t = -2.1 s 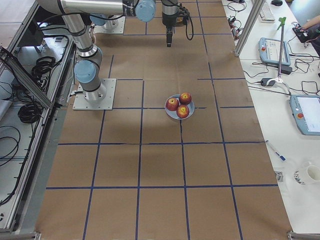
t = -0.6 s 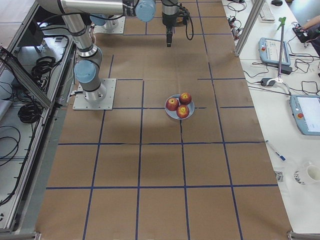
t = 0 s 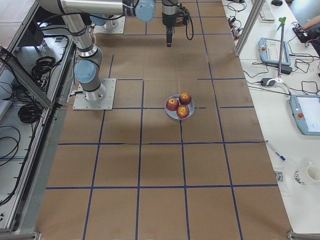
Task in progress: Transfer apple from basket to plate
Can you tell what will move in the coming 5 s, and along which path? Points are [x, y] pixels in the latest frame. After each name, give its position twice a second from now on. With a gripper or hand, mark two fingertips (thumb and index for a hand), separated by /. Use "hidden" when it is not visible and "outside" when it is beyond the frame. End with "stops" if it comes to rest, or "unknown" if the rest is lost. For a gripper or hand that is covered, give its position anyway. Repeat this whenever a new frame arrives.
robot's left gripper: outside/[164, 2] outside outside [180, 2]/[177, 7] [178, 9]/[176, 13] [178, 12]/[175, 16] [176, 15]/[174, 19] [175, 17]/[173, 20] [177, 13]/[176, 16] [177, 18]/[177, 21] [176, 34]/[177, 38]

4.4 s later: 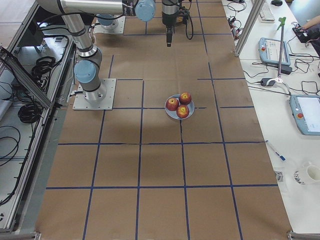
red-yellow apple: hidden hidden [175, 46] [174, 48] [173, 51] stops
robot's left gripper: [178, 16]/[177, 19] [176, 32]/[176, 36] [177, 44]/[178, 48] [175, 49]/[176, 54] [174, 52]/[174, 57] [174, 50]/[174, 58] [176, 42]/[176, 50] [176, 20]/[175, 28] outside outside outside
robot's right gripper: [169, 36]/[169, 46] [169, 36]/[169, 46] [169, 36]/[169, 46] [169, 36]/[169, 46] [169, 36]/[169, 46] [170, 36]/[169, 46] [170, 36]/[169, 46] [170, 36]/[169, 46] [170, 35]/[169, 45] [175, 32]/[173, 42] [180, 24]/[179, 33]

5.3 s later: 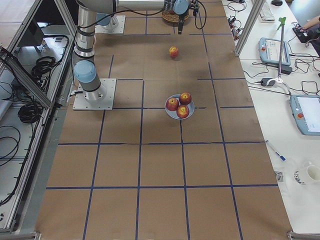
red-yellow apple: [174, 52] [174, 52] [174, 52] [174, 51] [176, 50] [180, 46] [179, 71] [182, 88] [184, 97] [182, 98] [182, 98]
human hand: [302, 29]/[300, 29] [303, 29]/[300, 29] [304, 30]/[301, 29] [304, 30]/[301, 29] [304, 30]/[301, 29] [303, 27]/[299, 26] outside outside outside [310, 23]/[306, 25] [306, 24]/[302, 25]
robot's right gripper: [181, 26]/[180, 35] [179, 37]/[178, 45] [176, 45]/[175, 53] [174, 49]/[174, 57] [177, 49]/[176, 54] [182, 47]/[182, 53] [180, 69]/[181, 76] [181, 88]/[183, 96] [184, 96]/[186, 103] [182, 97]/[184, 104] [180, 95]/[183, 104]

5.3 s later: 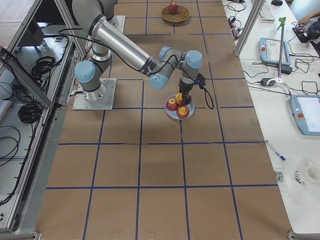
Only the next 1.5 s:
human hand: [302, 25]/[298, 25] [298, 17]/[294, 16] [294, 10]/[290, 9] [297, 11]/[290, 9]
robot's right gripper: [181, 92]/[184, 104] [181, 71]/[184, 83] [171, 42]/[172, 53] [163, 35]/[164, 45]

